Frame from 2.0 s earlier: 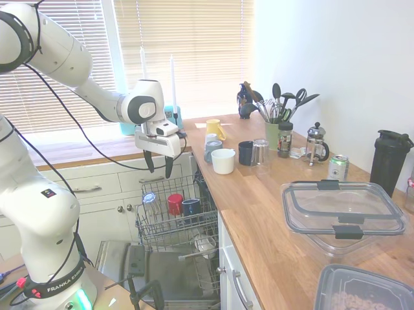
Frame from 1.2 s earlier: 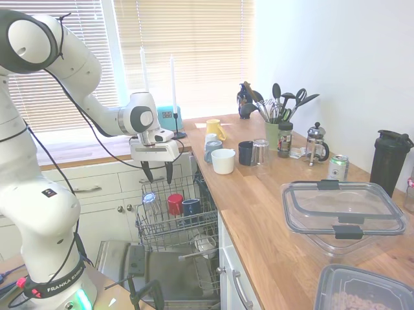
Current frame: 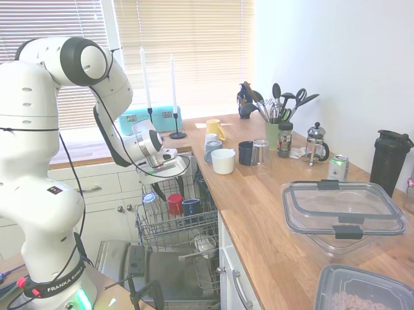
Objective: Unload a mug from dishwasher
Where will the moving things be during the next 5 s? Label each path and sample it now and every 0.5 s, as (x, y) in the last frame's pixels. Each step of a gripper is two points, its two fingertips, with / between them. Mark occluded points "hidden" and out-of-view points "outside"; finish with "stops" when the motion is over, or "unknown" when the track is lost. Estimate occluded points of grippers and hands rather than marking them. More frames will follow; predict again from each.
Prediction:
dark blue mug: (191, 211) (191, 211) (191, 211) (191, 211) (191, 211) (191, 211) (191, 210) (191, 209) (191, 206) (191, 202) (186, 195)
gripper: (183, 194)/(166, 199) (191, 201)/(175, 207) (196, 203)/(181, 210) (201, 204)/(186, 211) (201, 210)/(186, 216) (198, 215)/(182, 221) (196, 215)/(183, 220) (194, 217)/(188, 219) (191, 218)/(189, 219) (190, 205)/(189, 205) (186, 199)/(184, 200)

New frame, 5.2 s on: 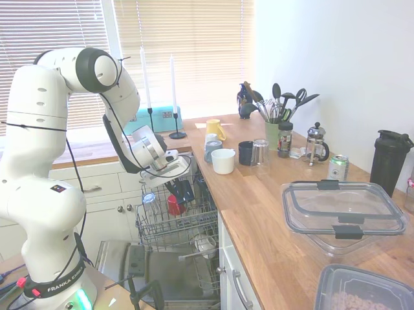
dark blue mug: (184, 192) (179, 174) (175, 156) (174, 144) (178, 141) (185, 146) (199, 154) (211, 160) (221, 169) (228, 171) (235, 172)
gripper: (182, 194)/(180, 195) (173, 182)/(172, 183) (170, 162)/(168, 162) (170, 146)/(168, 147) (173, 143)/(171, 143) (178, 151)/(176, 151) (193, 158)/(191, 158) (202, 164)/(200, 163) (212, 175)/(210, 175) (222, 181)/(220, 181) (229, 181)/(227, 181)

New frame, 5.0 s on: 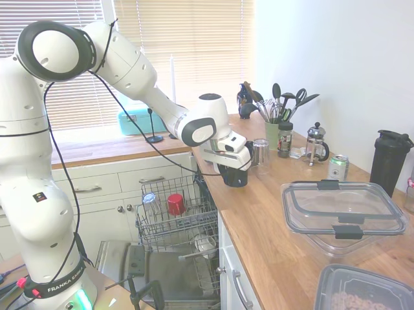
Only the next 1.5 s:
gripper: (229, 181)/(227, 181) (229, 183)/(224, 181) (230, 180)/(217, 177) (214, 157)/(197, 153)

